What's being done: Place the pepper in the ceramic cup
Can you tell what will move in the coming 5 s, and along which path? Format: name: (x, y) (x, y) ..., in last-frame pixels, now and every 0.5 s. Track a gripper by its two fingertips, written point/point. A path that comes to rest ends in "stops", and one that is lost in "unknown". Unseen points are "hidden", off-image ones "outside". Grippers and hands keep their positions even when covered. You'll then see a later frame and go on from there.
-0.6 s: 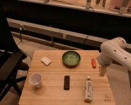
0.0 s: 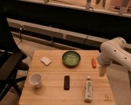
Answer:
robot's right gripper: (101, 76)/(97, 61) (101, 76)/(97, 61) (101, 76)/(97, 61) (100, 74)/(96, 60) (99, 74)/(95, 60) (98, 73)/(94, 60) (98, 73)/(93, 59) (97, 72)/(91, 59) (97, 71)/(91, 59) stops

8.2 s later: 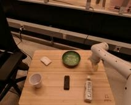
red pepper: hidden hidden hidden hidden hidden (94, 63) (93, 62) (93, 61) (92, 60) (92, 58) (91, 57)
robot's right gripper: (94, 72)/(89, 61) (94, 72)/(88, 62) (94, 71)/(89, 61) (96, 69)/(89, 59) (99, 68)/(92, 59) (100, 69)/(93, 59) (98, 69)/(90, 60) (95, 67)/(90, 62) (93, 65)/(92, 64) (93, 63)/(92, 63) (93, 62)/(92, 62)

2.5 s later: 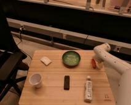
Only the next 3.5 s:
red pepper: (94, 63) (93, 62) (93, 61) (92, 60) (92, 58) (91, 57) (91, 56) (90, 55)
robot's right gripper: (100, 69)/(93, 59) (98, 69)/(90, 60) (95, 67)/(90, 62) (93, 65)/(92, 64) (93, 63)/(92, 63) (93, 62)/(92, 62) (93, 60)/(92, 60) (91, 59)/(91, 58)

